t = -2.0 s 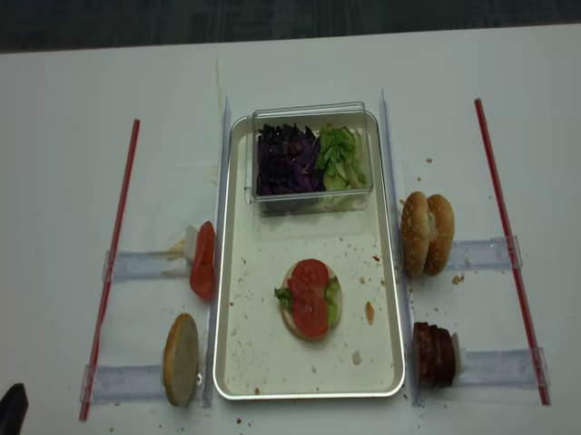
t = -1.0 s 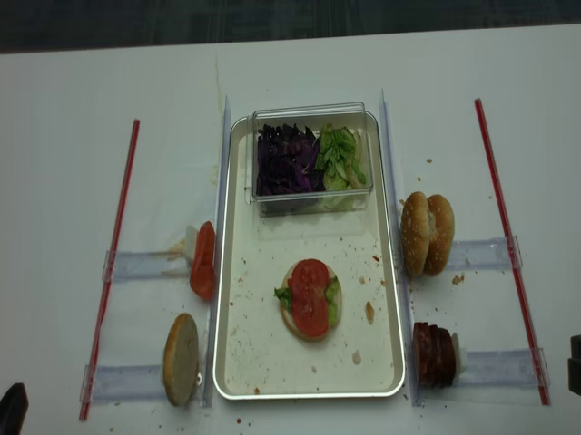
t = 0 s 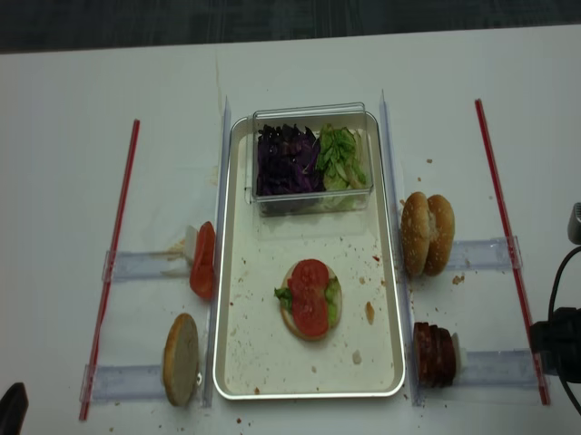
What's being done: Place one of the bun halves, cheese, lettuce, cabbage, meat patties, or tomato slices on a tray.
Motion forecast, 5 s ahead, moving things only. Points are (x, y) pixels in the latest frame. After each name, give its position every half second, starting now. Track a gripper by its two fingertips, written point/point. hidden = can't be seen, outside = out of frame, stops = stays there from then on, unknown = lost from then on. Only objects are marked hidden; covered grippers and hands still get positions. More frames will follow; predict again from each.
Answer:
right gripper: (544, 362)/(549, 362) (520, 353)/(526, 353) (458, 346)/(465, 347) (410, 348)/(418, 350) (401, 354)/(421, 357) (395, 356)/(423, 359) (396, 355)/(424, 357) (406, 352)/(430, 354) (408, 352)/(431, 354) stops

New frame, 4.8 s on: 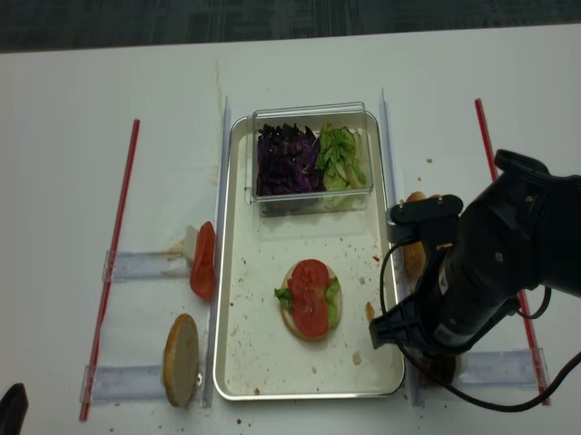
round reddish meat patty slice: (422, 354) (422, 354) (422, 354) (422, 354) (422, 354) (422, 354) (422, 354) (422, 354) (420, 349) (416, 339) (405, 320)
right gripper: (410, 353)/(431, 354) (411, 355)/(432, 357) (412, 356)/(432, 358) (412, 351)/(431, 353) (413, 352)/(429, 353) (415, 349)/(426, 350) (416, 348)/(426, 350) (416, 347)/(426, 349) (415, 343)/(425, 345) (411, 333)/(421, 335) (400, 313)/(410, 316)

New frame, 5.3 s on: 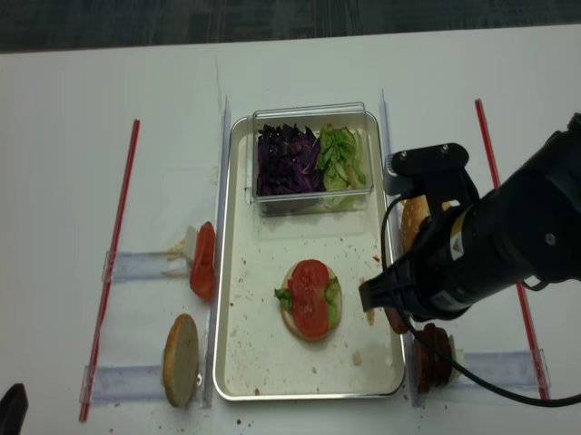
round reddish meat patty slice: (396, 304) (319, 272) (314, 272) (306, 289) (305, 290) (309, 301) (312, 305) stops
right gripper: (392, 298)/(401, 301) (316, 266)/(324, 270) (317, 266)/(323, 272) (310, 284)/(315, 290) (307, 286)/(312, 292) (292, 293)/(329, 300) (286, 289)/(335, 297) (285, 279)/(333, 287) (283, 265)/(332, 276) (285, 259)/(341, 276) (303, 292)/(357, 307)

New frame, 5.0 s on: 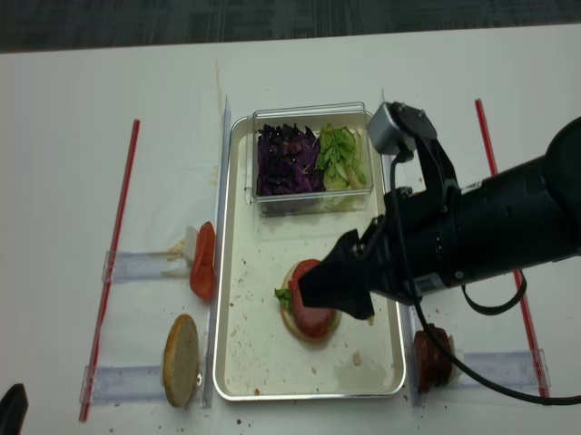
right gripper: (300, 292)/(354, 307) (348, 292)/(389, 306) (397, 292)/(425, 305) (435, 271)/(461, 283) (473, 251)/(497, 261) (507, 254)/(530, 264) (536, 288)/(559, 299) (558, 321)/(579, 334) outside outside outside

